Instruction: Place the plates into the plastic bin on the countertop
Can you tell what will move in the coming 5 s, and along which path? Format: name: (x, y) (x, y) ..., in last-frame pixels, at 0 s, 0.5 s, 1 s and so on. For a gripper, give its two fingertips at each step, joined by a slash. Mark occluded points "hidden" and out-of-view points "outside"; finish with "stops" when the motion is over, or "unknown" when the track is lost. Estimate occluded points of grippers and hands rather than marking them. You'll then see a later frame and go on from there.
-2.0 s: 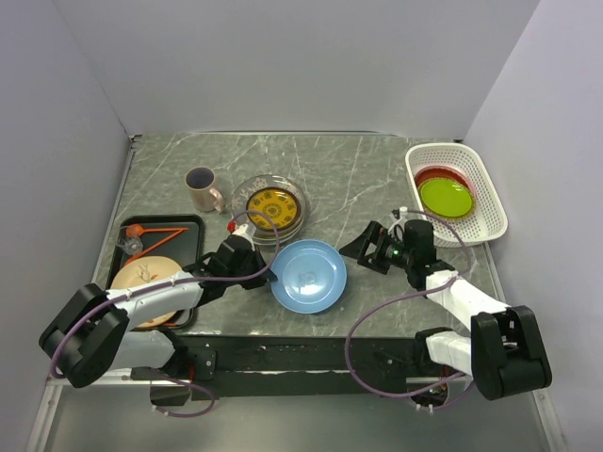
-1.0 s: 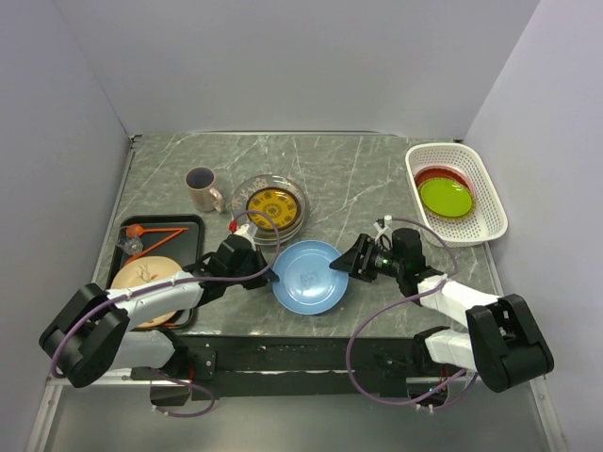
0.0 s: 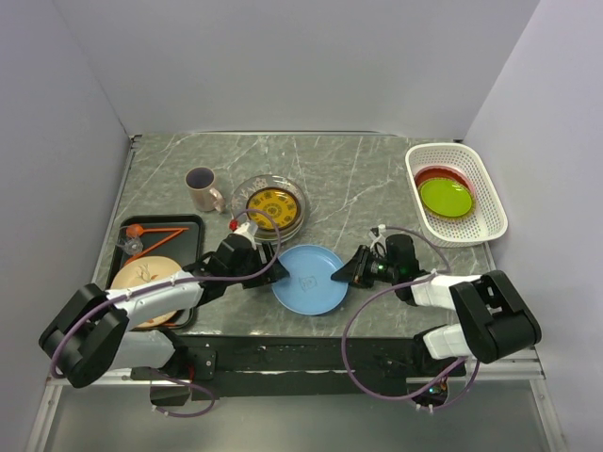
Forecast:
blue plate: (310, 280) (309, 277) (314, 269) (333, 251) (353, 232) (369, 220) (385, 210) (408, 197) (432, 187) (452, 184) (458, 186)
robot's left gripper: (268, 278)/(288, 273) (263, 275)/(288, 268) (261, 267)/(285, 261) (259, 269)/(284, 263) (258, 271)/(283, 265) (254, 269)/(279, 263) (255, 271)/(280, 265) (258, 268)/(283, 263) (257, 271)/(281, 267) stops
robot's right gripper: (331, 276)/(333, 278) (330, 276)/(332, 277) (334, 268)/(336, 269) (353, 248)/(356, 249) (375, 239)/(376, 241) (391, 229)/(392, 231) (406, 220)/(407, 222) (427, 212)/(428, 215) (450, 203)/(451, 206) (466, 206)/(466, 210) (468, 209)/(468, 213)

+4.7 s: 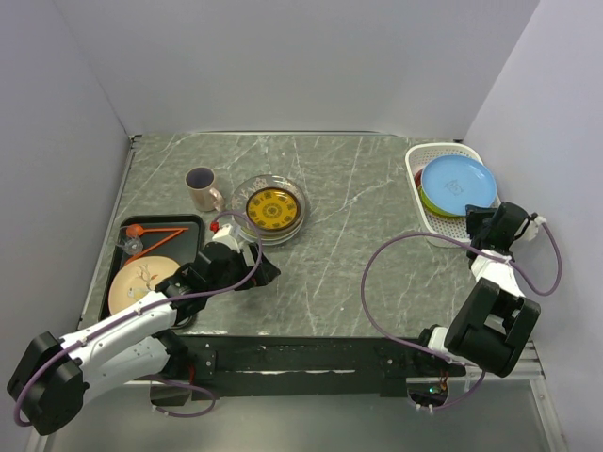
robot's left gripper: (253, 275)/(278, 270) (254, 276)/(279, 271) (254, 277)/(279, 272) (253, 277)/(279, 273) (253, 275)/(278, 271) (250, 275)/(276, 270) (247, 272)/(274, 266) (240, 257)/(267, 249) (234, 237)/(260, 227) (238, 213)/(263, 203) (245, 212)/(267, 203)
robot's right gripper: (470, 207)/(470, 211) (467, 210)/(467, 214) (469, 207)/(469, 210) (466, 197)/(467, 217) (465, 191)/(466, 217) (463, 193)/(465, 220) (454, 188)/(459, 213) (405, 193)/(417, 214) (382, 214)/(395, 232) (377, 224)/(392, 242) (377, 229)/(392, 246)

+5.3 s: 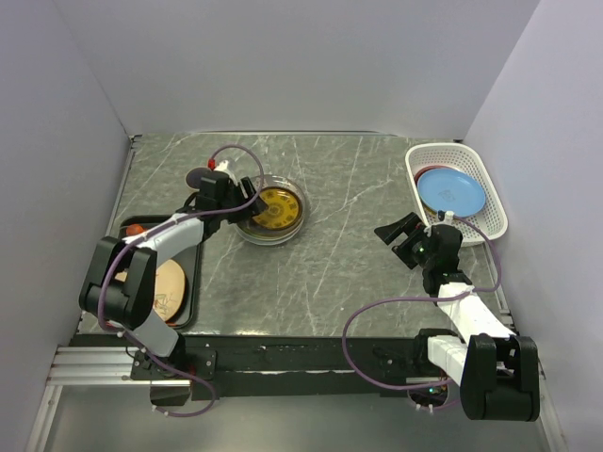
yellow patterned plate: (275, 209) (281, 210) (281, 214) (283, 219) (296, 231) (309, 240) (317, 245) (322, 248) stops
robot's left gripper: (250, 212)/(267, 206) (257, 213)/(257, 213) (253, 210)/(253, 210) (257, 217)/(257, 217) (269, 226)/(269, 226) (285, 236)/(285, 236) (294, 238)/(294, 238) (296, 238)/(296, 238) (292, 237)/(303, 236) (282, 236)/(304, 233) (277, 240)/(300, 237)
robot's right gripper: (376, 230)/(392, 247) (375, 230)/(391, 247) (375, 230)/(389, 247) (371, 232)/(385, 246) (365, 231)/(378, 243) (348, 236)/(361, 247) (337, 245)/(344, 251) (340, 249)/(340, 249) stops

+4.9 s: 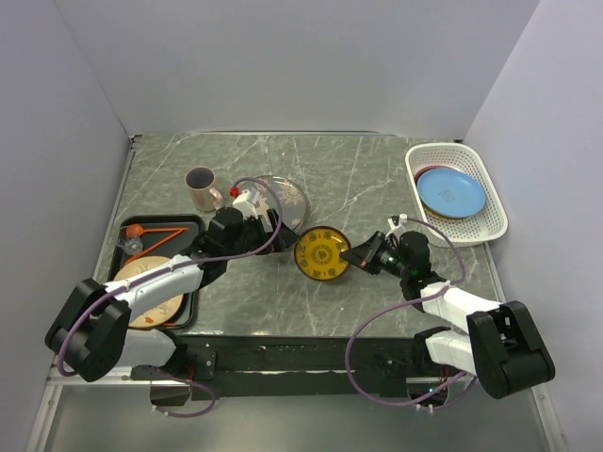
yellow patterned plate: (322, 253) (323, 244) (351, 231) (366, 223) (381, 215) (401, 209) (421, 200) (442, 199) (453, 197) (458, 196) (460, 200)
robot's left gripper: (278, 240)/(300, 237) (277, 241)/(299, 238) (275, 247)/(297, 243) (274, 248)/(296, 245) (274, 250)/(296, 247) (275, 251)/(297, 247) (274, 252)/(296, 249) stops
robot's right gripper: (341, 254)/(341, 254) (343, 245)/(343, 245) (369, 235)/(369, 236) (384, 228)/(385, 228) (398, 222)/(398, 223) (417, 219)/(417, 219) (437, 212)/(437, 212) (455, 214)/(455, 214) (464, 213)/(464, 214) (468, 213)/(468, 213) (469, 217)/(469, 217)

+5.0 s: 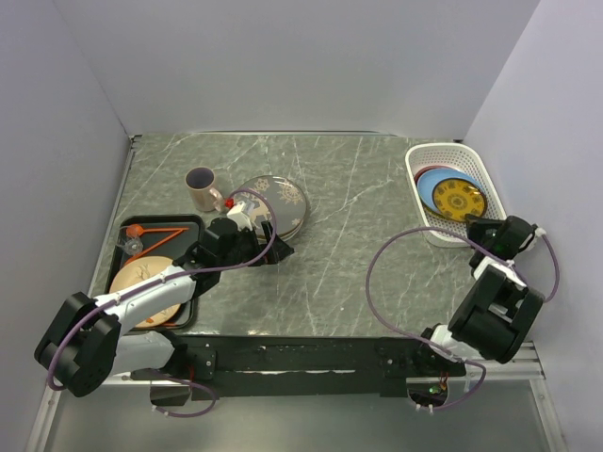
yellow patterned plate: (460, 200) (455, 198) (451, 198) (449, 198) (446, 192) stops
robot's left gripper: (270, 252)/(293, 249) (269, 252)/(292, 250) (269, 256)/(292, 253) (270, 257)/(293, 254) (268, 255)/(291, 252) (261, 253)/(286, 249) (249, 247)/(274, 240) (232, 236)/(256, 225) (233, 233)/(254, 221) (241, 227)/(257, 219) (248, 224)/(260, 217)
robot's right gripper: (468, 216)/(468, 217) (465, 205)/(465, 205) (462, 208)/(462, 212) (458, 193)/(460, 218) (457, 176)/(460, 202) (415, 171)/(423, 194) (396, 181)/(408, 201) (380, 213)/(394, 232) (374, 219)/(389, 236) (376, 220)/(392, 237) (376, 222)/(393, 239)

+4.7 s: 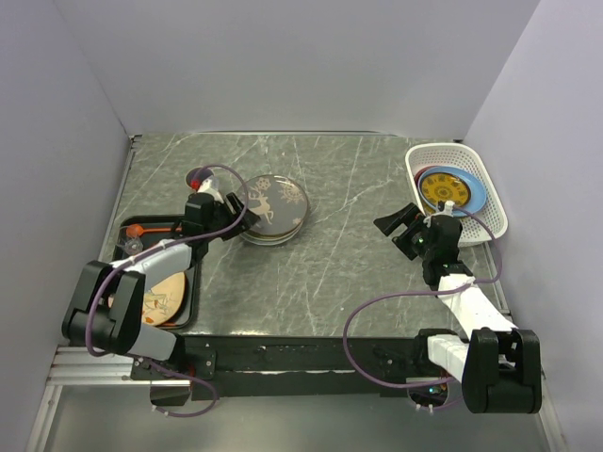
gray reindeer plate: (271, 205) (276, 201) (280, 201) (281, 204) (278, 211) (280, 220) (294, 233) (307, 242) (308, 238) stops
robot's left gripper: (244, 226)/(259, 218) (251, 222)/(259, 217) (259, 215)/(259, 214) (256, 217)/(256, 217) (252, 220)/(252, 220) (250, 228)/(250, 228) (260, 234)/(261, 234) (276, 244)/(276, 244) (280, 239)/(280, 239) (274, 237)/(274, 237) (271, 240)/(281, 235)
robot's right gripper: (376, 221)/(392, 238) (376, 222)/(392, 239) (375, 225)/(392, 241) (374, 226)/(390, 242) (372, 228)/(388, 244) (372, 227)/(388, 242) (357, 233)/(373, 246) (334, 239)/(350, 251) (327, 241)/(336, 248) (330, 239)/(330, 239) (328, 240)/(328, 240)

